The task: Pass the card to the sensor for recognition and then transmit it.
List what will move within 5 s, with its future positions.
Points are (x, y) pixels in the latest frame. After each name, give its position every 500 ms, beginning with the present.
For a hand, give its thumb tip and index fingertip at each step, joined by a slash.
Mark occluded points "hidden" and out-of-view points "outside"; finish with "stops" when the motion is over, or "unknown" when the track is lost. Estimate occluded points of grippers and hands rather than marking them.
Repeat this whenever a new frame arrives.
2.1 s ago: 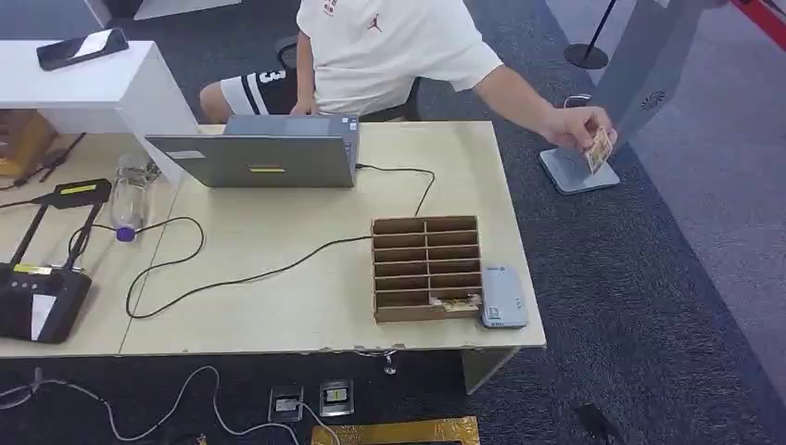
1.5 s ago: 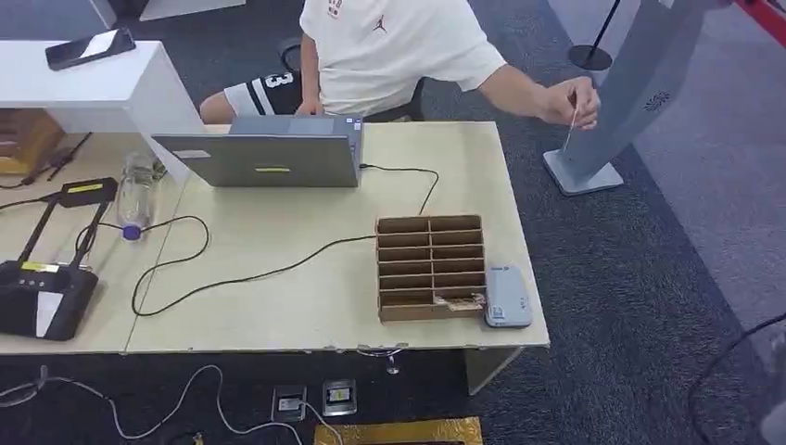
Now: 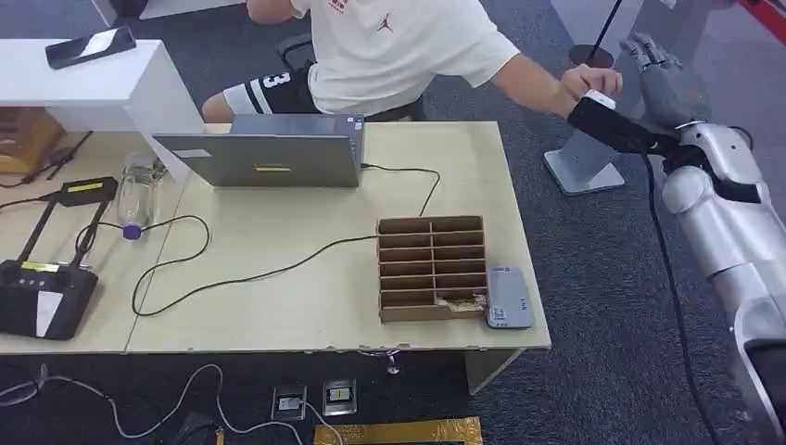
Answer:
printed beige card: hidden (605, 104) (602, 106) (580, 165) (558, 225) (544, 253) (526, 283) (518, 293) (514, 296) (510, 300) (514, 287)
five-fingered robot hand: (607, 113)/(623, 43) (599, 107)/(598, 90) (591, 107)/(591, 100) (569, 168)/(570, 159) (548, 229)/(549, 218) (535, 255)/(534, 245) (518, 283)/(517, 274) (513, 291)/(511, 284) (509, 296)/(507, 288) (505, 300)/(503, 293) (509, 288)/(506, 280)
human hand on the right: (586, 97)/(607, 90) (586, 101)/(601, 96) (411, 112)/(402, 109) (398, 120)/(387, 121) (384, 128)/(373, 133) stops
human hand on the left: outside outside outside outside outside outside (298, 4)/(302, 0) (293, 12)/(292, 2) (292, 12)/(290, 2) stops

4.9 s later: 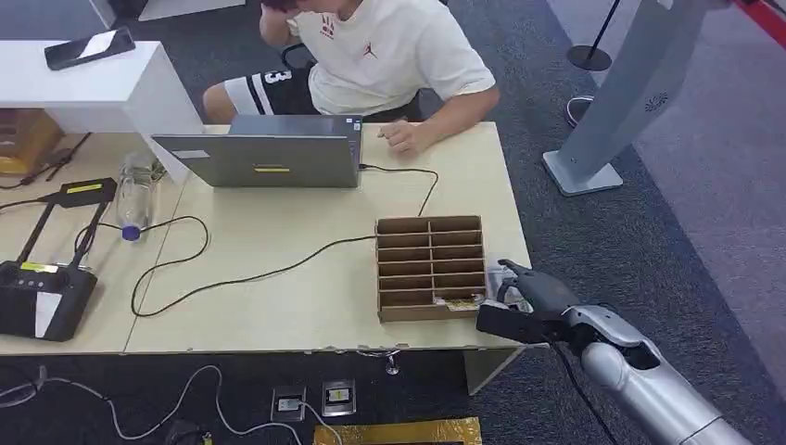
printed beige card: (507, 302) (540, 223) (573, 144) (522, 107) (467, 127) (457, 138) (443, 141) (418, 151) (414, 155) stops
five-fingered robot hand: (502, 304)/(500, 296) (534, 224)/(531, 215) (566, 144)/(562, 134) (518, 112)/(515, 99) (464, 134)/(457, 124) (456, 144)/(451, 134) (466, 158)/(452, 112) (458, 186)/(461, 119) (465, 258)/(470, 187) (470, 299)/(474, 229) (472, 314)/(474, 241)
human hand on the right: (389, 129)/(378, 135) (390, 129)/(379, 135) (390, 129)/(379, 135) (411, 133)/(403, 143) (445, 132)/(438, 142) (453, 128)/(451, 141) (441, 132)/(443, 143) (428, 144)/(427, 153) (422, 147)/(417, 154) (426, 148)/(421, 156) (446, 171)/(446, 179)
human hand on the left: (290, 12)/(285, 2) (290, 12)/(284, 2) (291, 11)/(284, 1) (300, 92)/(290, 95) (303, 113)/(293, 119) (303, 113)/(293, 119) (305, 114)/(295, 120) (308, 116)/(299, 121) (316, 49)/(308, 41) (325, 21)/(325, 11) (334, 88)/(329, 94)

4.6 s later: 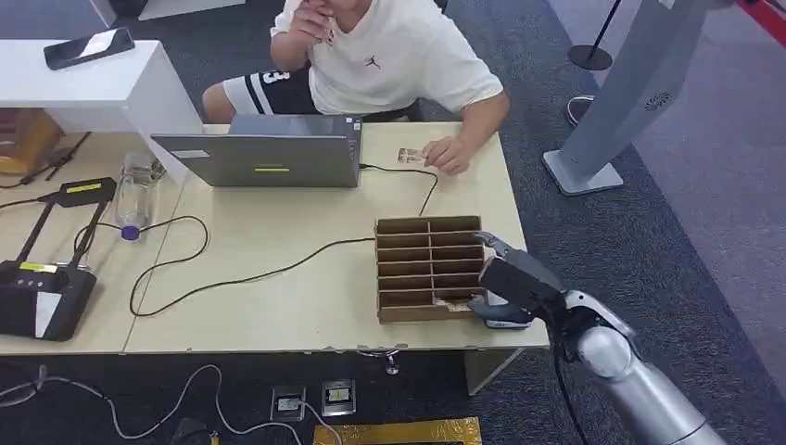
five-fingered robot hand: (470, 305)/(474, 235) (473, 316)/(474, 242) (476, 304)/(485, 232) (476, 312)/(480, 238) (470, 321)/(469, 249) (463, 330)/(458, 259) (457, 336)/(449, 268) (451, 338)/(441, 274) (453, 324)/(444, 296) (460, 314)/(452, 315) (455, 332)/(446, 293)
human hand on the right: (427, 148)/(422, 156) (451, 177)/(452, 184) (453, 178)/(454, 187) (451, 178)/(453, 187) stops
human hand on the left: (327, 18)/(329, 9) (335, 106)/(329, 116) (327, 114)/(319, 120) stops

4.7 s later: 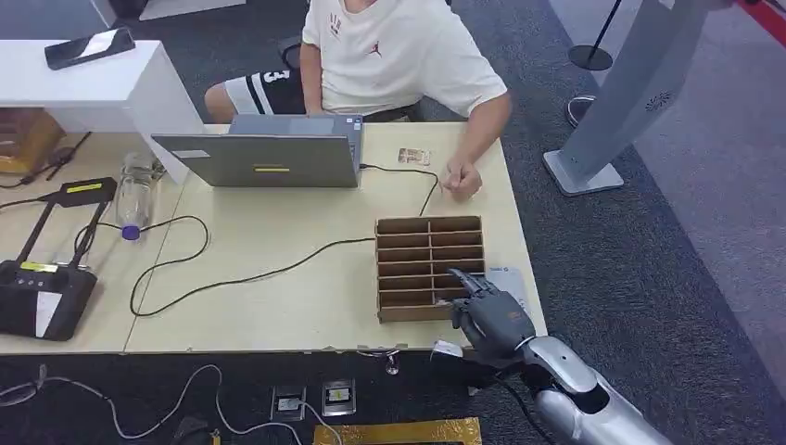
yellowish printed card: (462, 304) (462, 304) (462, 304) (462, 304) (463, 306) (464, 309) (468, 291) (475, 229) (465, 152) (450, 159) (445, 160)
five-fingered robot hand: (462, 315)/(454, 320) (451, 344)/(441, 275) (457, 347)/(448, 278) (461, 337)/(452, 288) (468, 323)/(459, 298) (474, 312)/(465, 304) (479, 289)/(471, 282) (495, 213)/(484, 210) (481, 136)/(470, 134) (458, 158)/(446, 138) (453, 163)/(447, 121)
human hand on the right: (448, 179)/(447, 187) (448, 179)/(447, 187) (448, 179)/(447, 187) (448, 179)/(447, 187) (448, 179)/(447, 187) (448, 179)/(447, 187) (446, 181)/(445, 189) (448, 176)/(447, 184) (447, 140)/(459, 150) (441, 155)/(448, 166) (442, 164)/(446, 175)

